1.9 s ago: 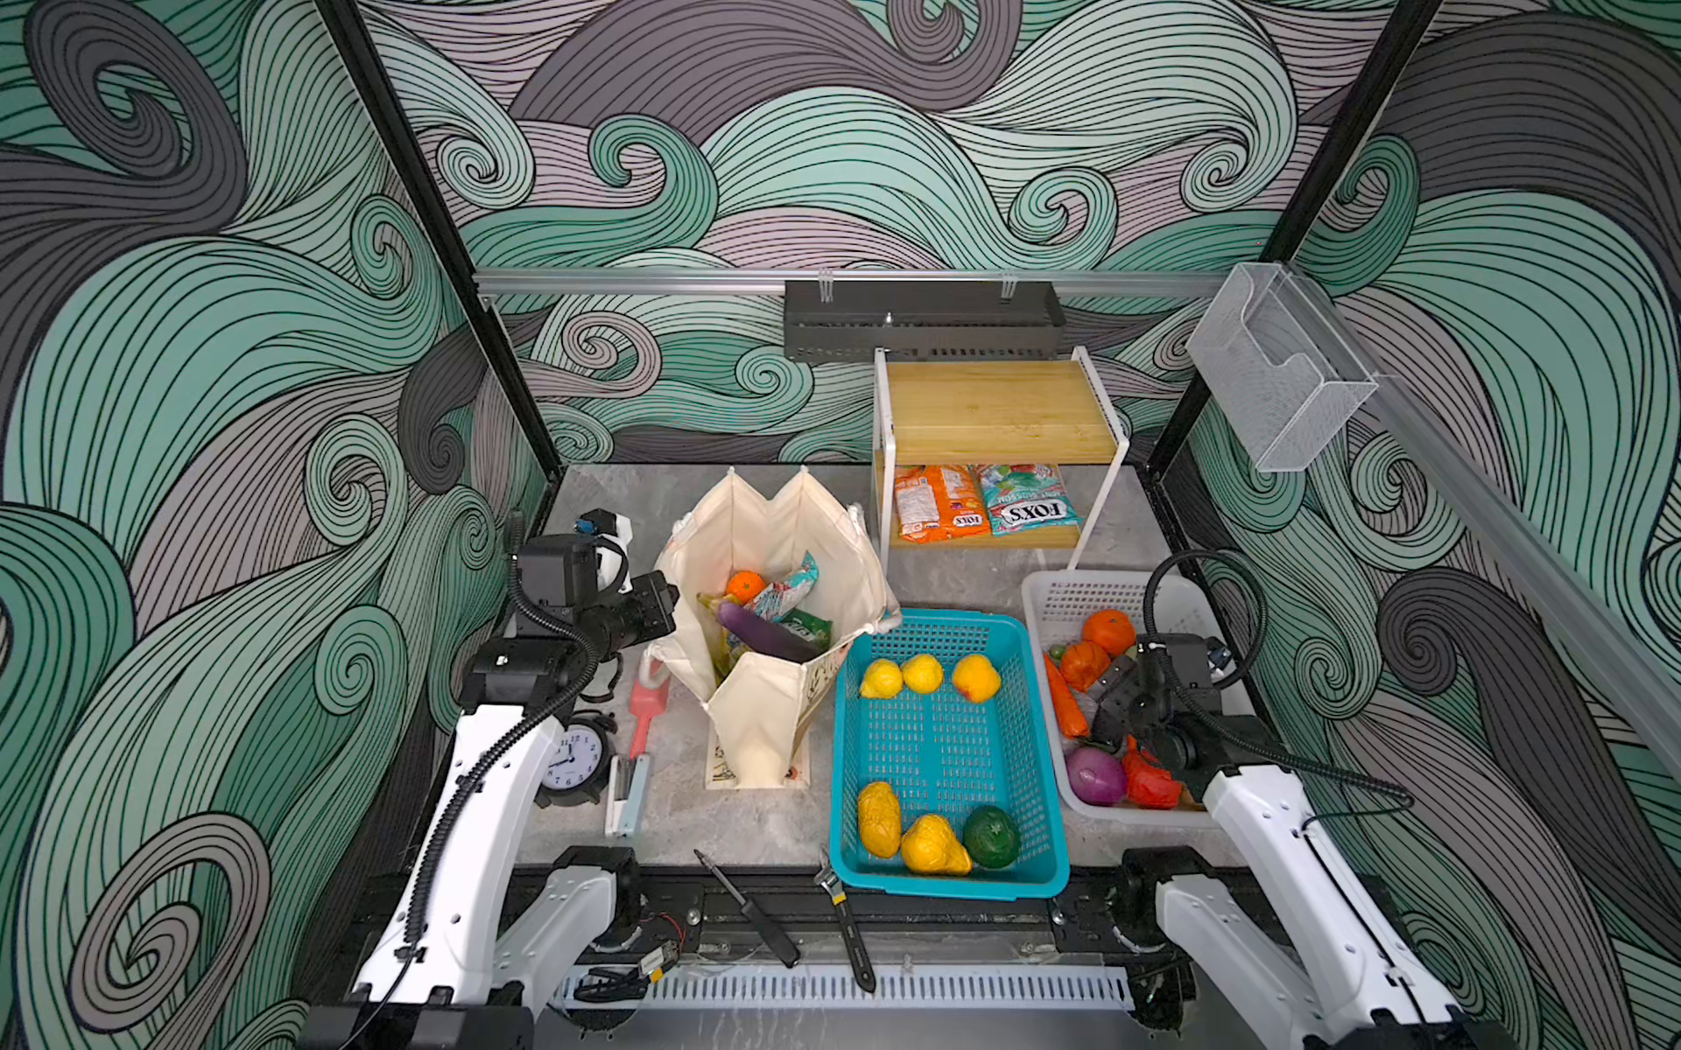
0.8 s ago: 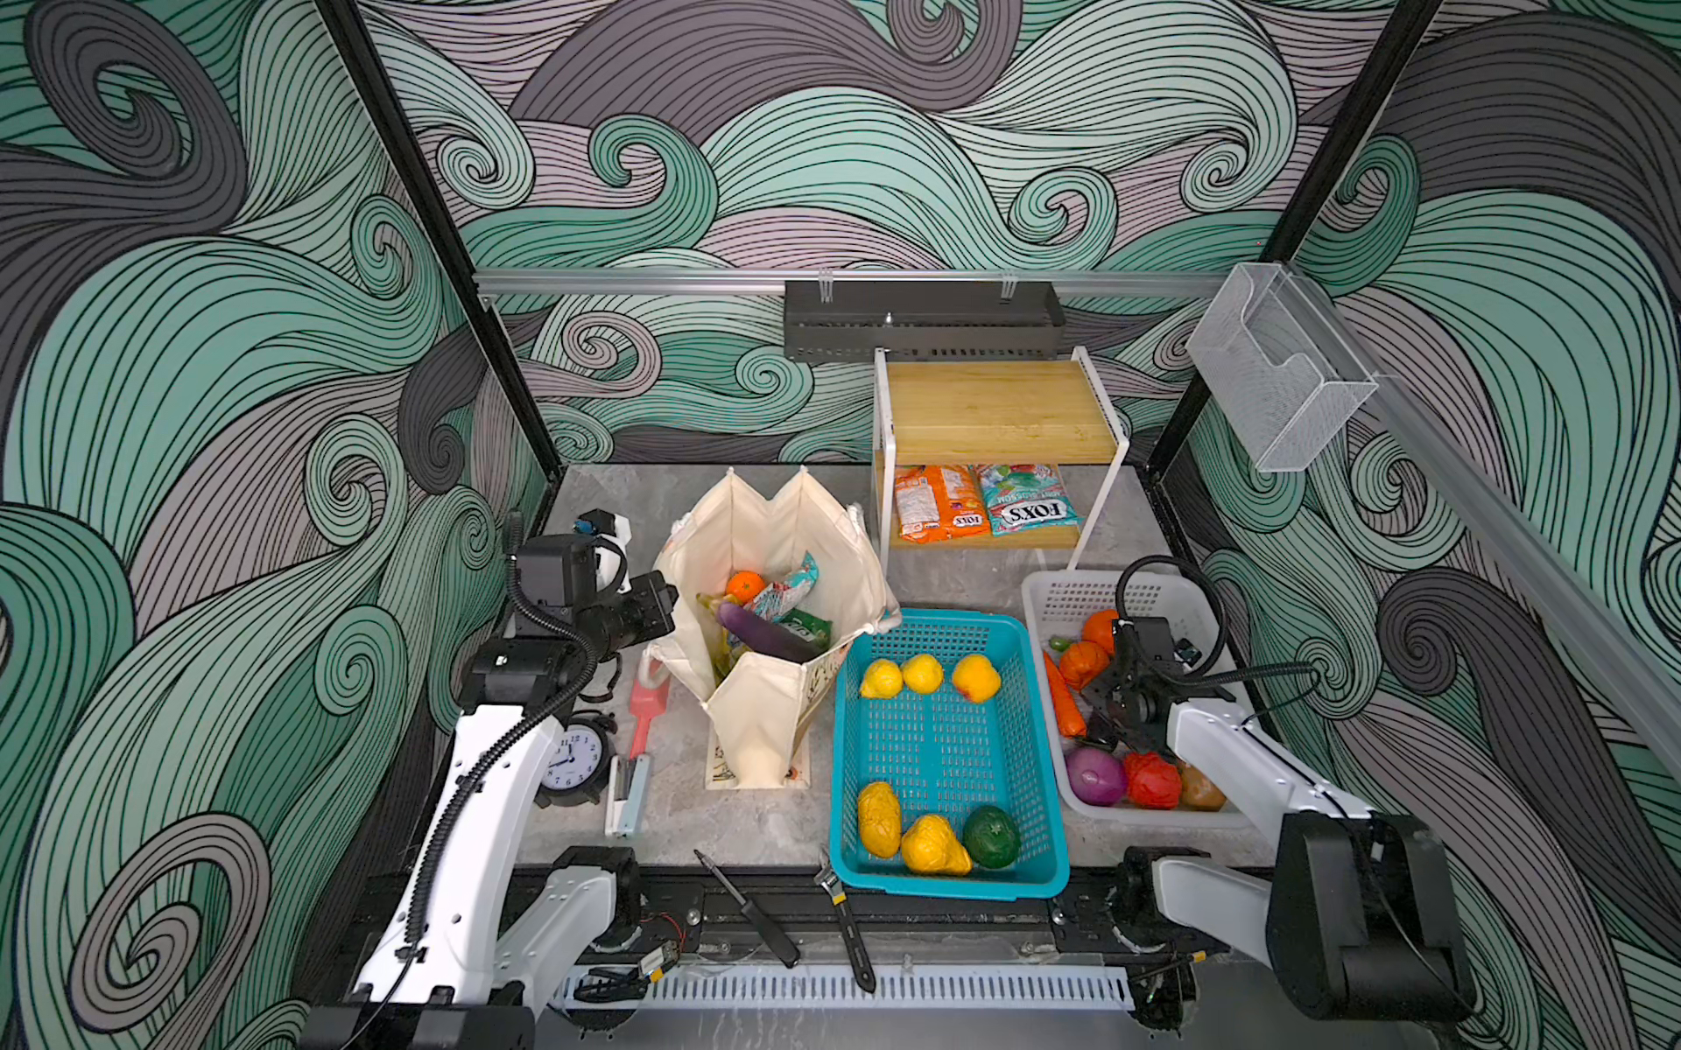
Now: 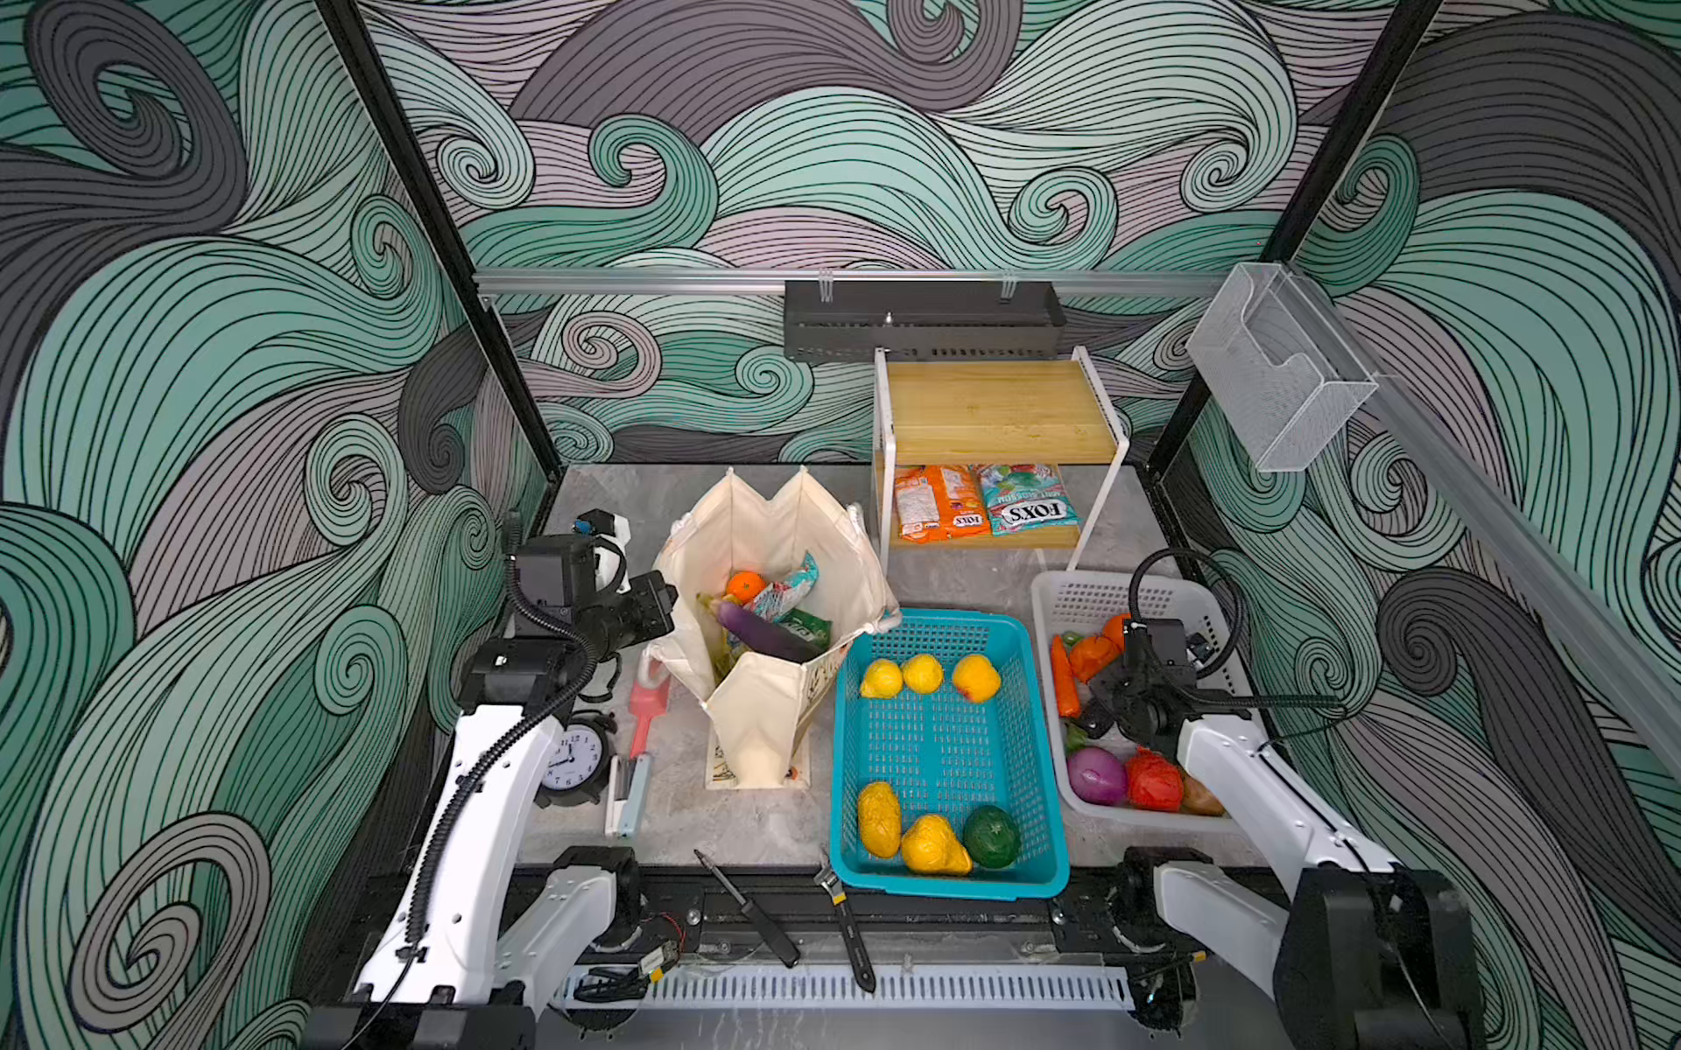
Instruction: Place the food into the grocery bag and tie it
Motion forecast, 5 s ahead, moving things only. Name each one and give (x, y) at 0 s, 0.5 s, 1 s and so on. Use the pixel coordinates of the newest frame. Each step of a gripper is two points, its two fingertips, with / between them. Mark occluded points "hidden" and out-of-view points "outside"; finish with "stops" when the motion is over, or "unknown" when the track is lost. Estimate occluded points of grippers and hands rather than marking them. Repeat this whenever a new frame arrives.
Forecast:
dark eggplant with green stem: (1103, 701) (1085, 698) (1085, 719) (1085, 733) (1083, 727) (982, 638) (866, 561) (764, 593) (742, 635) (736, 651) (731, 658)
robot's right gripper: (1108, 682)/(1124, 701) (1080, 679)/(1099, 694) (1081, 699)/(1100, 712) (1075, 716)/(1095, 729) (1087, 704)/(1108, 717) (1048, 599)/(1070, 608) (840, 558)/(863, 553) (741, 594)/(762, 586) (737, 628)/(768, 619) (725, 634)/(786, 613) (764, 586)/(831, 563)

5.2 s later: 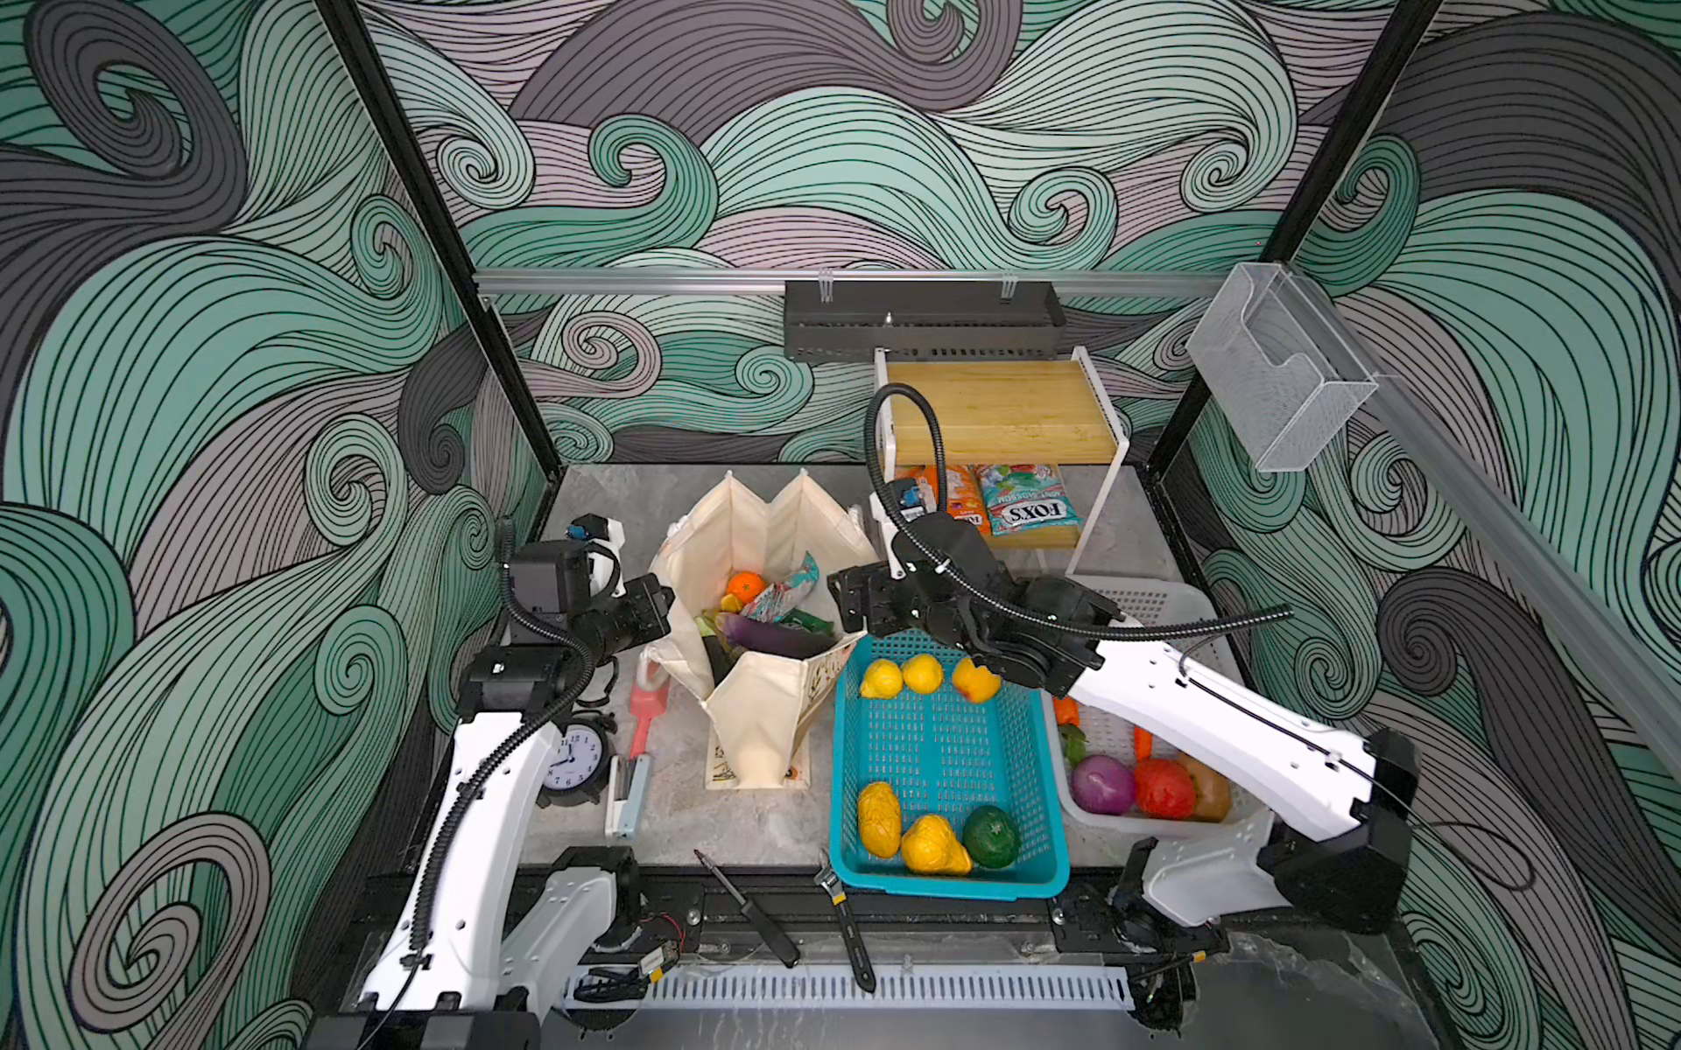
dark eggplant with green stem: (730, 659) (730, 659) hidden (718, 647) (735, 628) (746, 619) stops
robot's left gripper: (670, 595)/(672, 594) (663, 581)/(664, 580) (611, 575)/(613, 574) (665, 572)/(666, 571) (681, 554)/(682, 553) (693, 556)/(695, 555) (621, 530)/(674, 492) (645, 642)/(657, 589) (712, 625)/(712, 601) (624, 578)/(624, 575) (602, 568)/(603, 565)
robot's right gripper: (830, 580)/(893, 564) (860, 579)/(862, 579) (905, 573)/(907, 573) (832, 573)/(834, 572) (832, 556)/(834, 555) (831, 551)/(833, 551) (862, 554)/(864, 553) (854, 556)/(856, 556) (848, 555)/(850, 554) (835, 558)/(858, 554) (900, 537)/(959, 549)

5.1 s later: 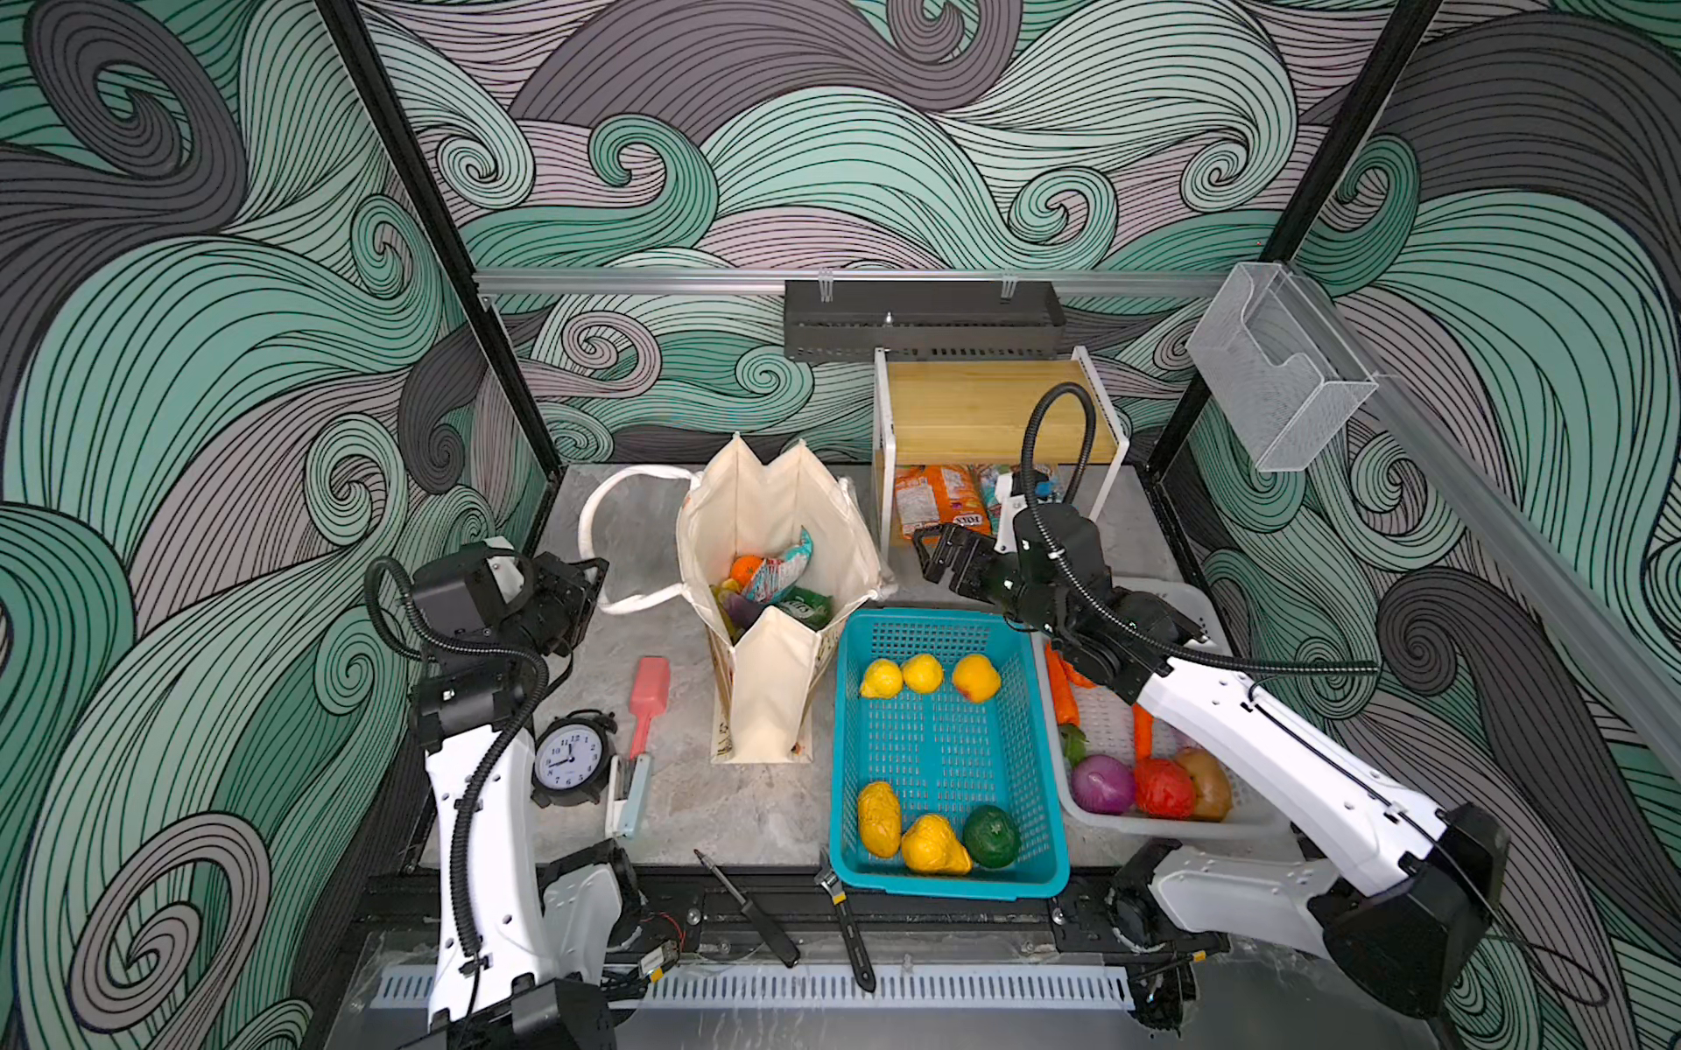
cream canvas grocery bag: (770, 593) (770, 593) (767, 593) (766, 593) (763, 594) (756, 603) (753, 617) stops
robot's left gripper: (602, 567)/(603, 564) (607, 567)/(608, 564) (607, 566)/(608, 563) (607, 568)/(608, 565) (604, 569)/(604, 566) (597, 541)/(598, 539) (710, 509)/(713, 508) (768, 557)/(784, 555) (719, 516)/(777, 506) (755, 491)/(791, 459) (769, 469)/(772, 467)
robot's right gripper: (913, 538)/(969, 555) (866, 550)/(898, 583) (854, 582)/(861, 590) (834, 590)/(848, 614) (838, 596)/(840, 598) (877, 534)/(881, 534) (810, 569)/(814, 566) (789, 530)/(792, 527) (782, 528)/(785, 526) (787, 540)/(790, 537) (782, 550)/(796, 536)

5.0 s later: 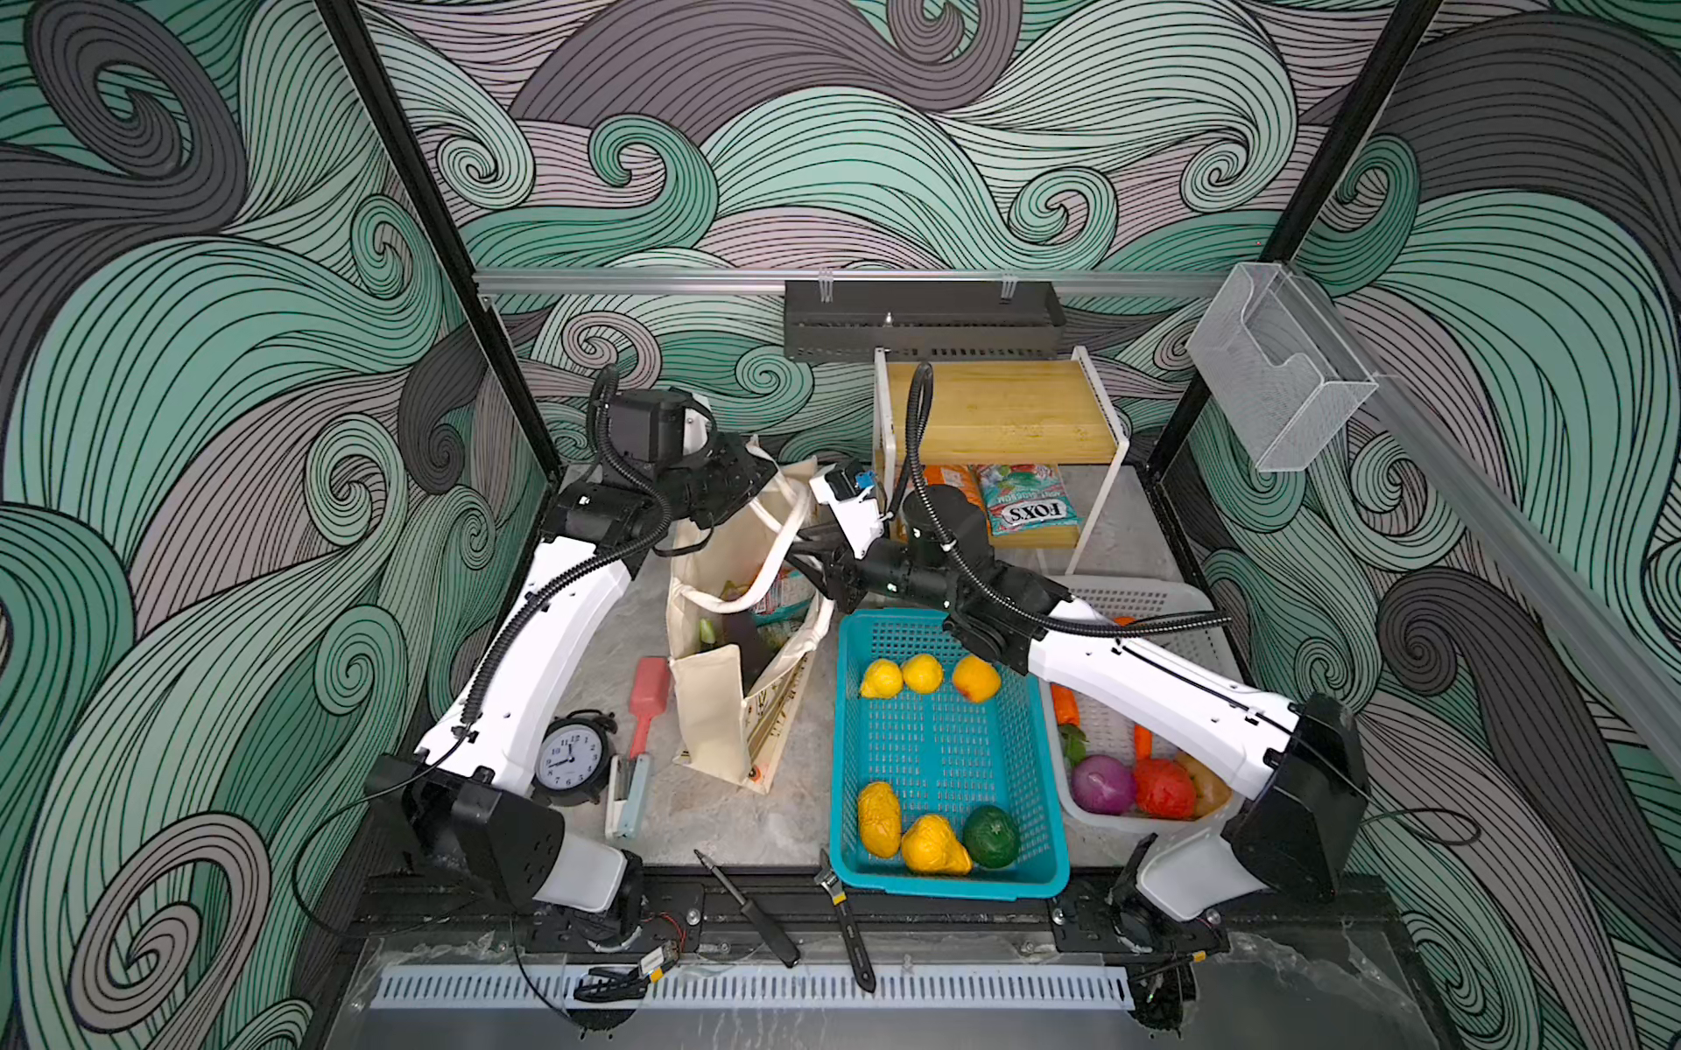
robot's left gripper: (769, 469)/(772, 467) (762, 467)/(764, 464) (759, 464)/(761, 462) (757, 471)/(758, 469) (743, 476)/(746, 473) (734, 490)/(736, 488) (731, 488)/(733, 486) (726, 483)/(728, 481) (699, 468)/(701, 466) (710, 503)/(711, 501) (722, 462)/(724, 459)
robot's right gripper: (782, 550)/(796, 536) (828, 550)/(853, 521) (776, 584)/(790, 552) (707, 585)/(720, 541) (683, 588)/(698, 536) (677, 564)/(686, 540) (684, 552)/(692, 536) (714, 546)/(715, 545) (811, 540)/(812, 539) (822, 545)/(837, 533) (766, 559)/(778, 529)

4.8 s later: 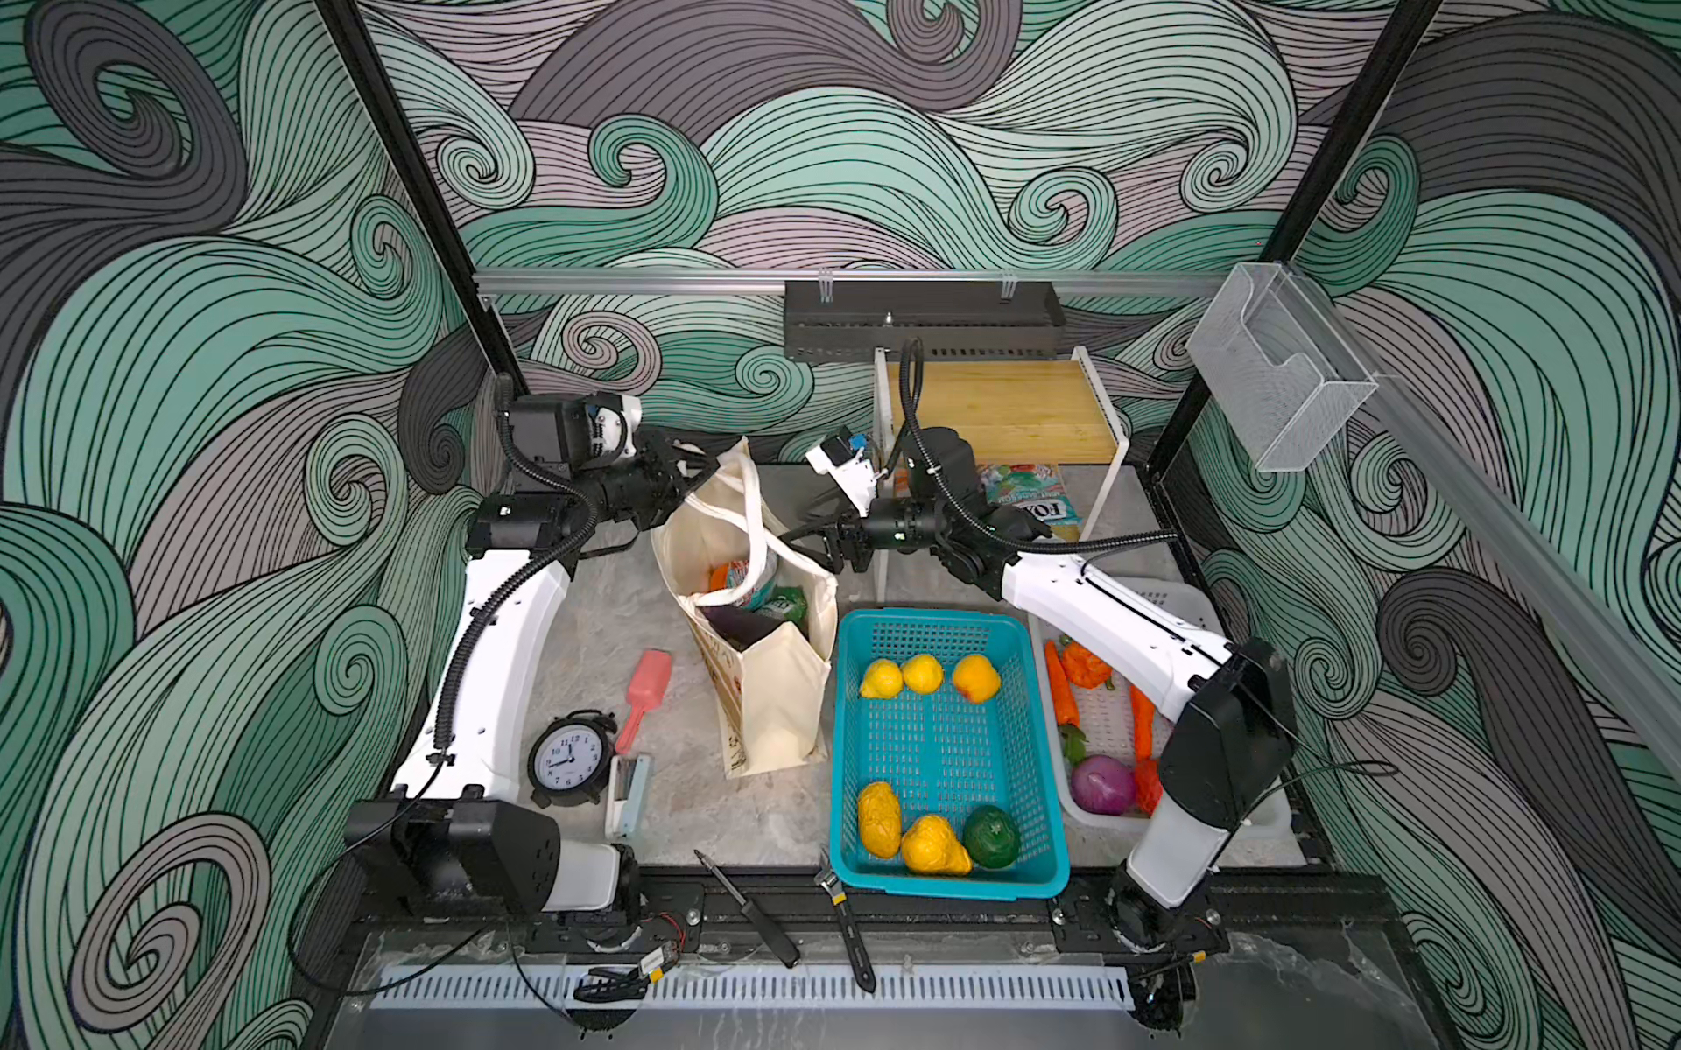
cream canvas grocery bag: (751, 612) (751, 612) (754, 614) (749, 622) (739, 631) (729, 651) (720, 665) (707, 679) stops
dark eggplant with green stem: (738, 627) (738, 627) (741, 627) (741, 633) (739, 644) (720, 662) (701, 676) (686, 684) (678, 680) hidden hidden
robot's left gripper: (714, 466)/(716, 463) (732, 454)/(733, 452) (733, 461)/(734, 458) (733, 459)/(734, 456) (740, 465)/(742, 462) (748, 467)/(749, 464) (752, 477)/(753, 474) (746, 480)/(746, 478) (695, 510)/(698, 508) (665, 512)/(673, 509) (672, 501)/(676, 499)
robot's right gripper: (779, 542)/(795, 515) (736, 564)/(747, 525) (765, 559)/(775, 526) (753, 603)/(754, 568) (721, 612)/(718, 574) (701, 628)/(697, 579) (679, 657)/(677, 584) (661, 646)/(656, 589) (649, 620)/(651, 581) (623, 614)/(629, 586) (639, 640)/(640, 599)

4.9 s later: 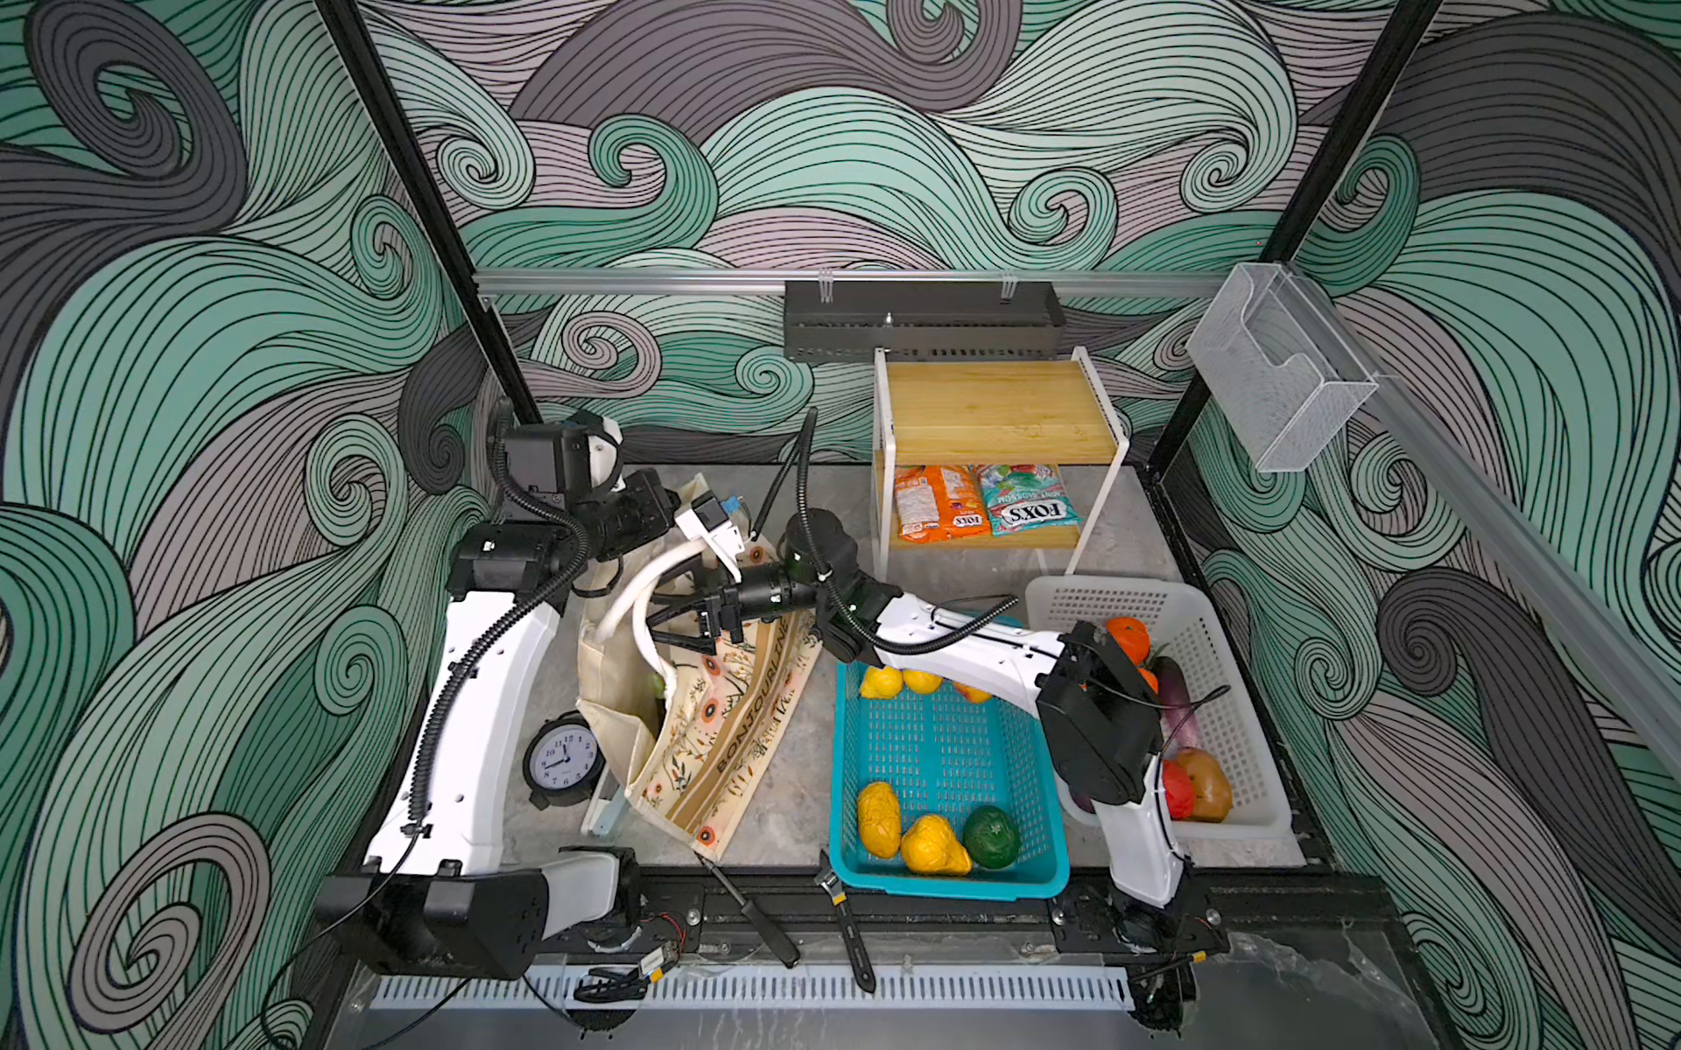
cream canvas grocery bag: (693, 677) (698, 676) (704, 675) (711, 674) (719, 669) (730, 660) (738, 654) (735, 656) stops
dark eggplant with green stem: hidden hidden (684, 690) (695, 687) (708, 678) (725, 667) (737, 658) (732, 656) (728, 654) (723, 652) hidden
robot's left gripper: (675, 501)/(678, 500) (660, 516)/(695, 501) (634, 489)/(697, 458) (668, 554)/(715, 532) (728, 567)/(757, 568) (755, 531)/(759, 530) (760, 525)/(764, 523) (765, 527)/(769, 526) (765, 528)/(770, 528) (757, 521)/(762, 520) (756, 514)/(763, 514)
robot's right gripper: (638, 630)/(640, 596) (637, 642)/(631, 596) (657, 638)/(670, 590) (692, 617)/(710, 575) (692, 615)/(712, 576) (732, 595)/(752, 555) (722, 609)/(727, 565) stops

